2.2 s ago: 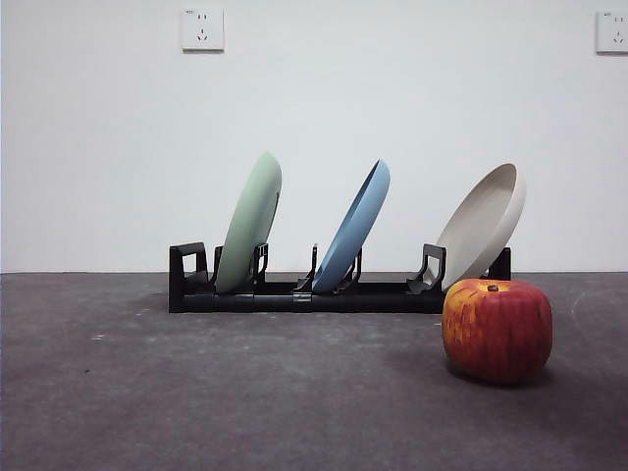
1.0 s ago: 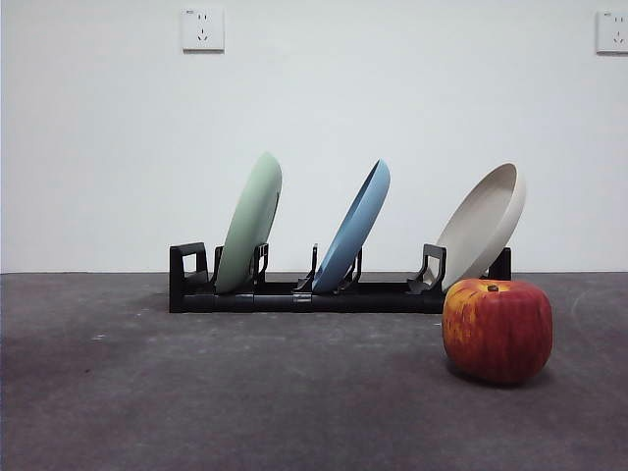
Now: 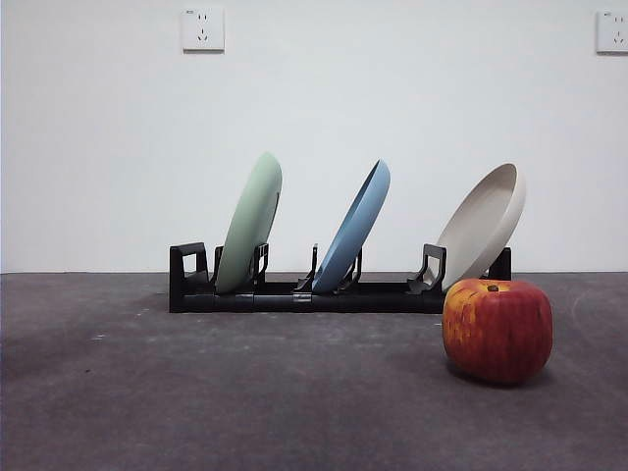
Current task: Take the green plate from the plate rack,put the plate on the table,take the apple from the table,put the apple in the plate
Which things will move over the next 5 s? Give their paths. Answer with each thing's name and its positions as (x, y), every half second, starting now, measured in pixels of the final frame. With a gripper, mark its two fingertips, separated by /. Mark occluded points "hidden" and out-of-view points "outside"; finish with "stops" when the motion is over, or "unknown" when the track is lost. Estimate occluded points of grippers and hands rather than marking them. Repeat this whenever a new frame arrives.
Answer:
green plate: (248, 223) (248, 223) (248, 223) (248, 223) (248, 222) (245, 193) (231, 92) (227, 60) (251, 291) (290, 350) (292, 355)
left gripper: outside (167, 84)/(226, 27) (199, 133)/(256, 92) (245, 193)/(293, 177) (259, 189)/(281, 187) (257, 153)/(268, 155) (246, 43)/(255, 46) (251, 19)/(256, 30) (237, 295)/(235, 321) (281, 354)/(283, 426) outside

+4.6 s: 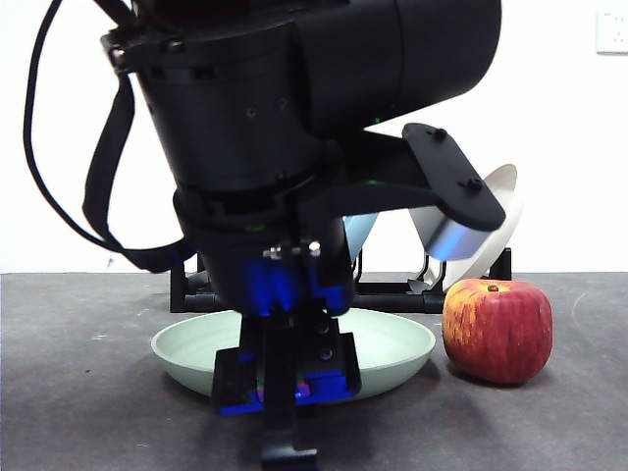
red apple: (496, 331) (496, 331) (496, 331) (496, 331) (499, 332) (492, 283) (365, 264) (321, 299) (308, 318) stops
right gripper: outside outside (508, 106)/(582, 166) (452, 292)/(532, 293) (452, 334)/(534, 317) (446, 288)/(529, 270) (322, 268)/(403, 256) (279, 308)/(358, 290) (278, 245)/(366, 243) (423, 72)/(507, 100) outside

